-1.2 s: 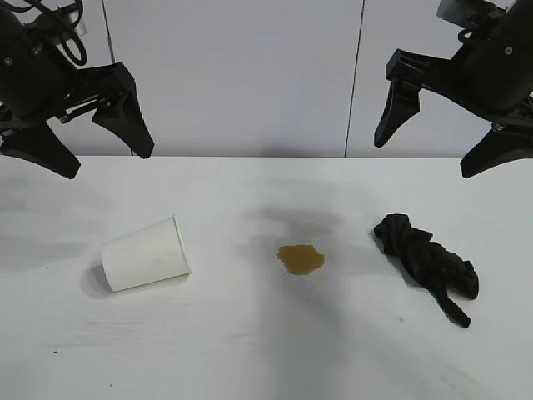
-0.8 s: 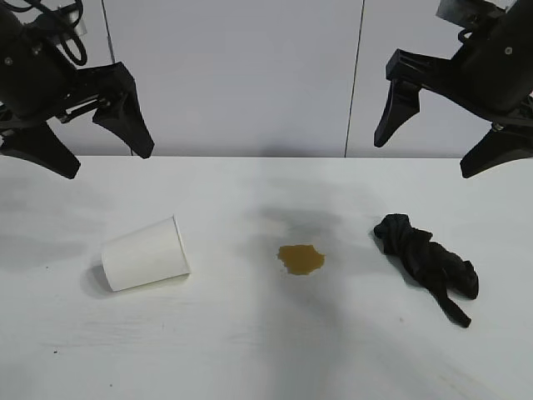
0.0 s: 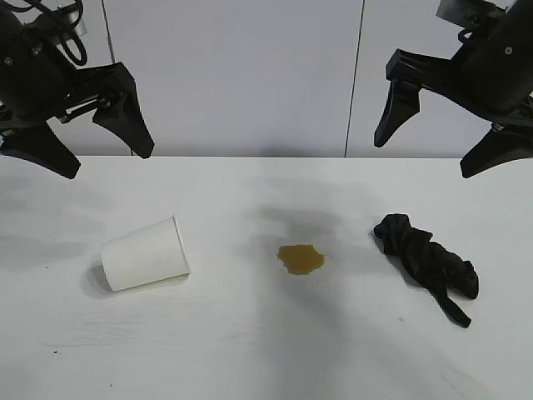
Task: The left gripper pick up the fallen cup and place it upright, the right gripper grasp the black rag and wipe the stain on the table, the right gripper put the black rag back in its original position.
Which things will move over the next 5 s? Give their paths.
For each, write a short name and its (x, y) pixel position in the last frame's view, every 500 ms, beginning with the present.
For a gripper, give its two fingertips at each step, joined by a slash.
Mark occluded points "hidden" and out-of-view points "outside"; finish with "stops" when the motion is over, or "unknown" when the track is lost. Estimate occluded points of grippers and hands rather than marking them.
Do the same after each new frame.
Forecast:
white paper cup: (146, 255) (146, 255) (146, 255) (147, 253) (148, 248) (160, 224) (182, 168) (166, 184) (162, 218) (160, 242) (160, 242)
robot's left gripper: (95, 171)/(143, 161) (152, 177)/(173, 207) (151, 245)/(164, 282) (161, 256)/(170, 284) (166, 252)/(174, 275) (188, 171)/(202, 187) (188, 152)/(195, 165) (171, 214)/(174, 229) (171, 207)/(175, 235) (140, 151)/(161, 156) (108, 153)/(152, 136)
robot's right gripper: (396, 154)/(451, 172) (397, 154)/(451, 172) (397, 154)/(452, 172) (400, 158)/(456, 175) (400, 159)/(456, 175) (401, 159)/(457, 175) (401, 159)/(457, 176) (401, 160)/(457, 176) (401, 161)/(457, 177) (402, 164)/(459, 179) (412, 181)/(469, 192)

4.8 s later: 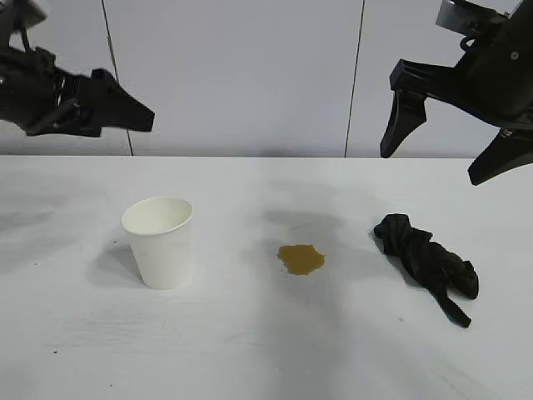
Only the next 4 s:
black rag: (428, 261) (428, 261) (428, 261) (370, 236) (302, 232) (302, 264) (307, 261) (345, 257) (388, 255)
robot's left gripper: (115, 140)/(156, 124) (98, 168)/(144, 153) (97, 169)/(143, 154) (97, 169)/(143, 154) (97, 169)/(143, 154) (96, 170)/(143, 155) (96, 169)/(142, 155) (96, 169)/(142, 155) (104, 170)/(150, 151)
robot's right gripper: (403, 161)/(459, 177) (415, 233)/(468, 238) (420, 268)/(427, 268) (311, 206)/(318, 207) (296, 272)/(302, 272) (367, 246)/(374, 246) (279, 274)/(286, 274) (370, 250)/(377, 251) (389, 197)/(445, 203)

